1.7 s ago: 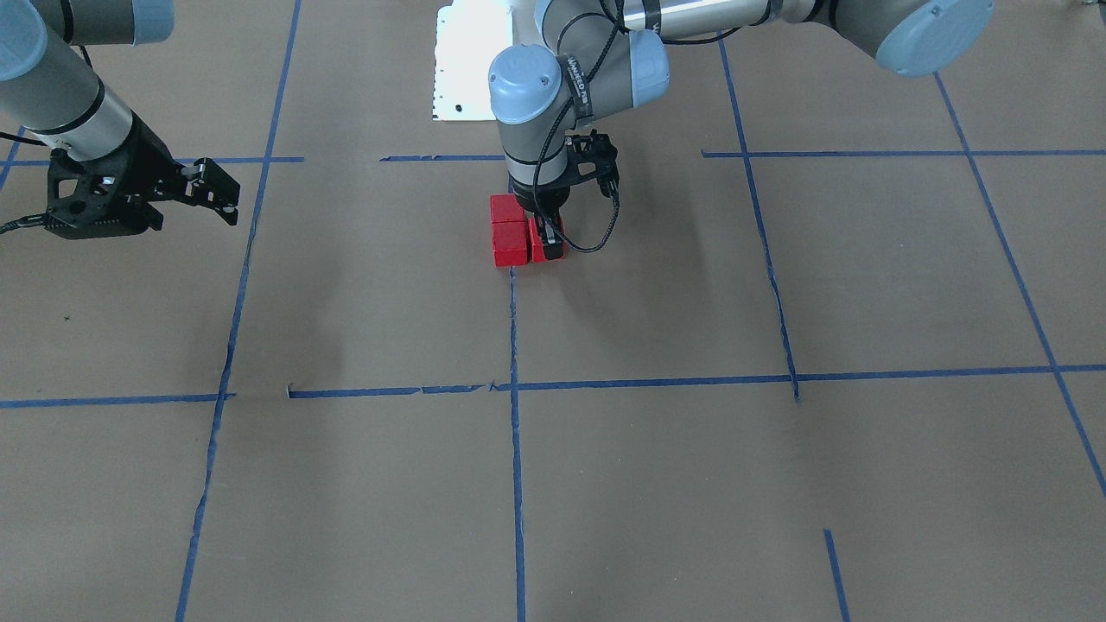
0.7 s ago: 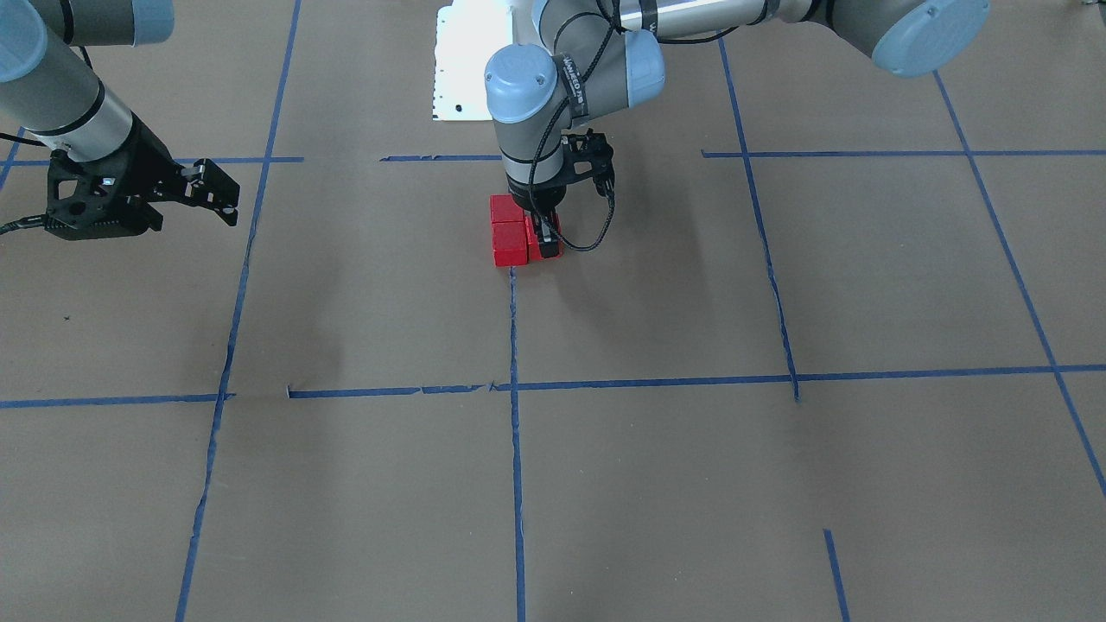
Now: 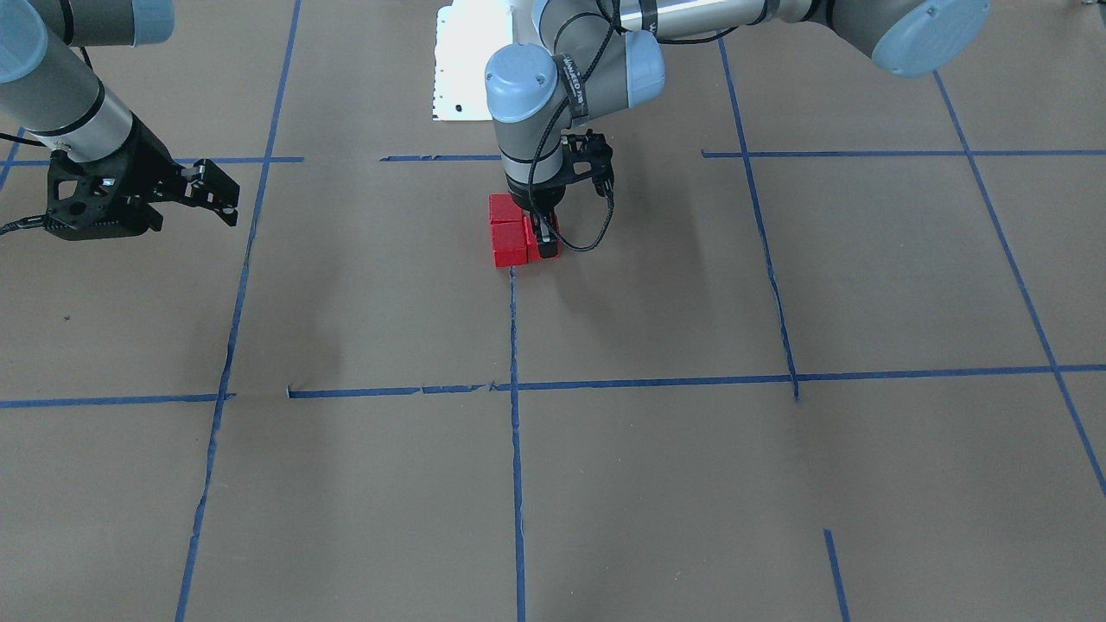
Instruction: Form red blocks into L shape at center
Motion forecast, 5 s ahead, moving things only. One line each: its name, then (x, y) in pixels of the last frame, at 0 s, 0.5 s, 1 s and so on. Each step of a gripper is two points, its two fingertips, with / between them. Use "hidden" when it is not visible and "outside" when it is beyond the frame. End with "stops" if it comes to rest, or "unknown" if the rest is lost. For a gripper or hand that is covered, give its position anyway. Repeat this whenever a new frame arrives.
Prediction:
robot's left gripper: (544, 229)/(549, 256) (544, 230)/(550, 257) (544, 230)/(549, 258) (541, 217)/(549, 264) (540, 199)/(542, 249) (572, 171)/(564, 223) (695, 166)/(668, 214) (780, 184)/(740, 226) (824, 196)/(775, 233) (871, 201)/(811, 228) (960, 201)/(893, 221)
robot's right gripper: (231, 223)/(161, 227) (231, 222)/(162, 226) (231, 222)/(162, 226) (232, 222)/(162, 226) (232, 221)/(162, 226) (227, 222)/(157, 226) (152, 237)/(78, 236) (81, 247)/(3, 244) (20, 261)/outside outside outside

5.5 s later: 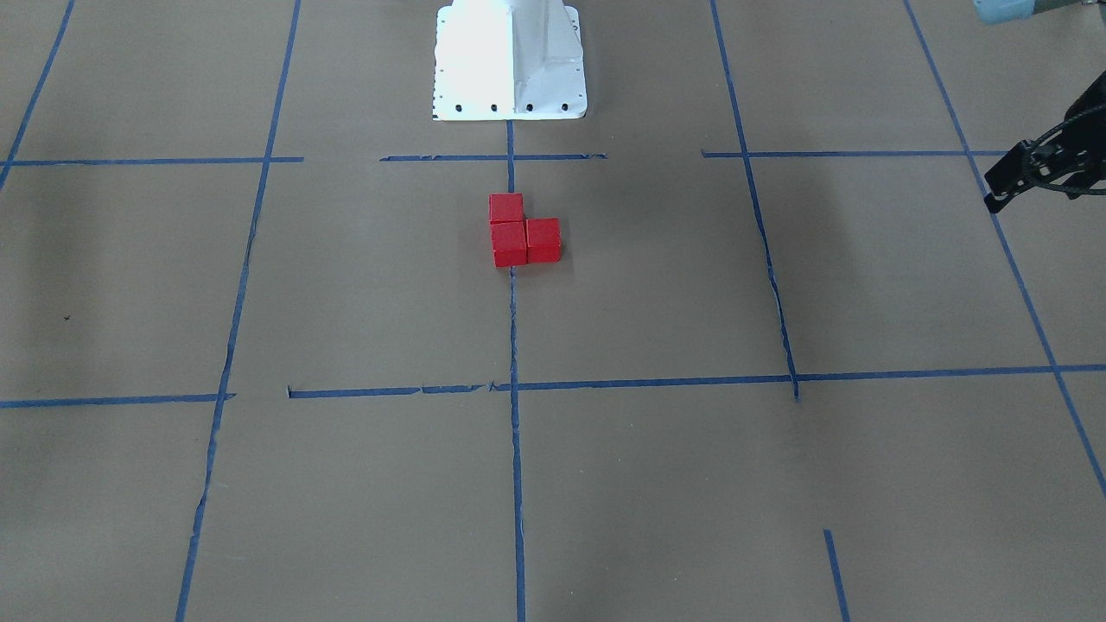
robot's left gripper: (1061, 192)/(989, 206) outside/(1073, 204) outside outside outside outside outside outside stops

